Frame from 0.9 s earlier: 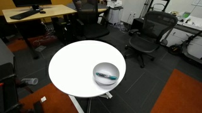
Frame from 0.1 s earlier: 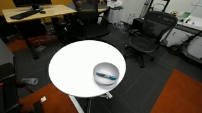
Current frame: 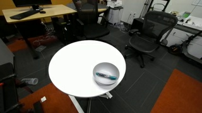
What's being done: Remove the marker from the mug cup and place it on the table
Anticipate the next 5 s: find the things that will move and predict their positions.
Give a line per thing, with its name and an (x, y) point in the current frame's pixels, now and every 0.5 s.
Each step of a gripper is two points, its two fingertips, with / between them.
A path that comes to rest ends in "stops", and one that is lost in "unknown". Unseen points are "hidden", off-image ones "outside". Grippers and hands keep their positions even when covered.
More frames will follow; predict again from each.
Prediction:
gripper: outside (28, 13)/outside (56, 31)/(58, 16) (75, 46)/(77, 32) (85, 57)/(87, 44) (95, 63)/(96, 50) (100, 71)/(101, 58) (104, 75)/(104, 63) (105, 79)/(106, 67) (107, 81)/(108, 70) (108, 82)/(109, 74)

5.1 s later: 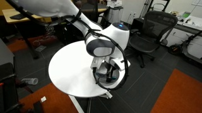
marker with teal cap: (106, 76) (107, 77) (108, 72) (100, 68) (91, 64) (83, 62) (75, 61) (72, 63) (73, 65) (73, 67) (73, 67)
gripper: (108, 82)/(109, 75) (108, 79)/(108, 77) (110, 74)/(110, 72) (110, 67)/(110, 65) (98, 65)/(98, 63) (82, 63)/(82, 62) (76, 62)/(76, 61) (76, 64)/(76, 62) (76, 67)/(76, 65) (76, 69)/(76, 63) (77, 67)/(76, 59)

